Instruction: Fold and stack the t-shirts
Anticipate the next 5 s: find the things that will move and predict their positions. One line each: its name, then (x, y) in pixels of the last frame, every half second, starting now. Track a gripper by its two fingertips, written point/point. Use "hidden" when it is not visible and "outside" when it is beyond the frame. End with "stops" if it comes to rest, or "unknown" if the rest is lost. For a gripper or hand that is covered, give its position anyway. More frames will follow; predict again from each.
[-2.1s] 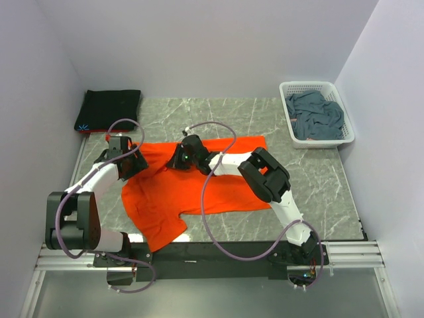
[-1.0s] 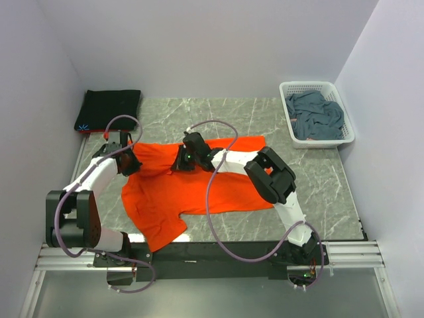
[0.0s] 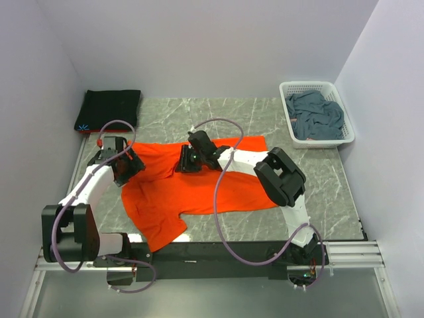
robot's left gripper: (129, 180)/(143, 169) (133, 177)/(146, 168) (135, 176)/(147, 169) (138, 175)/(145, 170) (139, 176)/(141, 174) (136, 179)/(139, 176) (132, 184)/(145, 174) (139, 181)/(147, 176) (139, 181)/(145, 177) (137, 180)/(144, 174) (141, 181)/(141, 180)
robot's right gripper: (176, 171)/(181, 171) (170, 171)/(175, 172) (169, 173)/(173, 174) stops

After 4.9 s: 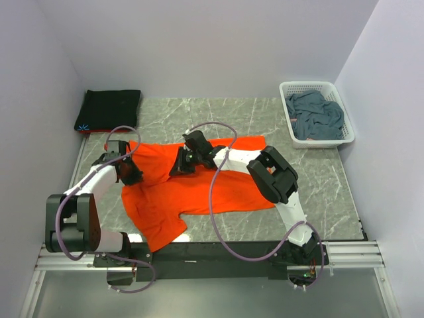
robot's left gripper: (142, 180)/(142, 179) (138, 180)/(139, 180) (123, 167)/(134, 156) (126, 150)/(134, 144) (124, 151)/(125, 150) (119, 151)/(121, 148) (114, 148)/(124, 137) (108, 177)/(121, 162) (121, 197)/(128, 189) (124, 206)/(130, 200) (124, 207)/(126, 206)
robot's right gripper: (170, 175)/(170, 175) (172, 178)/(173, 178) (197, 152)/(202, 153) (242, 138)/(246, 139) (247, 145)/(250, 147) (246, 139)/(248, 141) (246, 130)/(251, 133) (240, 146)/(247, 148) (239, 182)/(245, 183) (239, 186)/(246, 186) (241, 186)/(247, 187)

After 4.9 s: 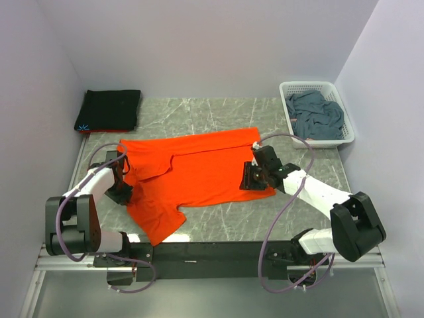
robot's left gripper: (125, 204)/(127, 203) (119, 212)/(123, 207) (112, 214)/(120, 200) (115, 208)/(123, 198) (107, 212)/(114, 202) (108, 203)/(117, 188) (116, 199)/(122, 190) (109, 204)/(114, 196) (97, 199)/(108, 184) (107, 191)/(119, 177) (127, 169)/(140, 158)
robot's right gripper: (240, 187)/(247, 188) (243, 186)/(250, 186) (245, 184)/(251, 185) (244, 184)/(251, 184) (244, 184)/(250, 184) (244, 184)/(251, 185) (244, 184)/(251, 185) (245, 184)/(251, 185) (250, 183)/(256, 184) (260, 187)/(266, 189) (256, 173)/(261, 175)

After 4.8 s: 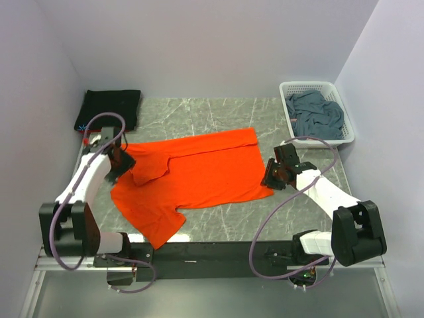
orange t-shirt: (182, 180) (182, 180) (182, 180) (186, 175) (191, 166) stops
robot's left gripper: (117, 181)/(130, 169) (141, 166)/(153, 158) (144, 167)/(156, 160) (151, 160)/(163, 153) (155, 153)/(171, 144) (129, 181)/(142, 169) (125, 194)/(135, 184) (130, 198)/(132, 195) (133, 201)/(133, 201) stops
robot's right gripper: (261, 184)/(267, 186) (240, 151)/(245, 153) (234, 147)/(237, 149) (246, 139)/(248, 141) (251, 138)/(255, 141) (262, 166)/(268, 169) (270, 184)/(276, 187) (272, 184)/(278, 186) stops

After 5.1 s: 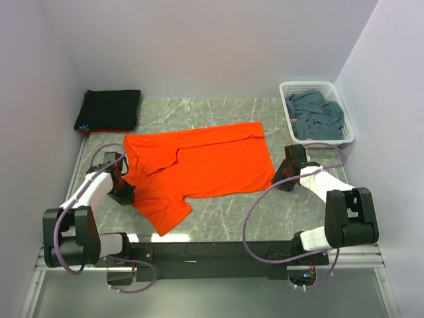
orange t-shirt: (190, 168) (192, 172) (194, 175) (194, 169) (193, 166) (193, 164) (193, 164) (193, 164) (193, 164) (195, 161) (197, 159)
robot's left gripper: (132, 202)/(132, 202) (132, 204)/(132, 204) (126, 204)/(126, 204) (125, 191)/(125, 191) (125, 179)/(125, 179) (125, 177)/(125, 177) (112, 179)/(126, 165) (134, 198)/(148, 187) (148, 207)/(155, 202) (155, 171)/(155, 171) (154, 150)/(154, 150)
robot's right gripper: (273, 183)/(279, 187) (278, 186)/(278, 186) (286, 192)/(286, 192) (284, 174)/(284, 174) (281, 165)/(281, 165) (278, 164)/(278, 164) (272, 153)/(279, 157) (258, 165)/(266, 167) (260, 176)/(267, 178) (259, 179)/(267, 181) (260, 181)/(267, 183)

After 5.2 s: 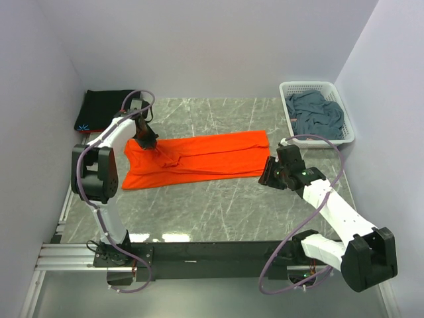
robot's left gripper: (155, 148)/(155, 148) (154, 146)/(154, 146) (153, 144)/(154, 142) (138, 151)/(152, 136) (117, 172)/(135, 159) (118, 176)/(136, 164) (117, 179)/(135, 166) (117, 192)/(132, 175) (123, 192)/(134, 175) (127, 188)/(128, 186) (121, 195)/(121, 194)
robot's right gripper: (259, 181)/(267, 183) (258, 182)/(266, 184) (255, 182)/(263, 184) (233, 172)/(237, 172) (216, 173)/(219, 173) (217, 154)/(221, 153) (244, 152)/(251, 152) (265, 166)/(275, 175) (264, 162)/(272, 173) (270, 168)/(272, 169) (277, 177)/(277, 177)

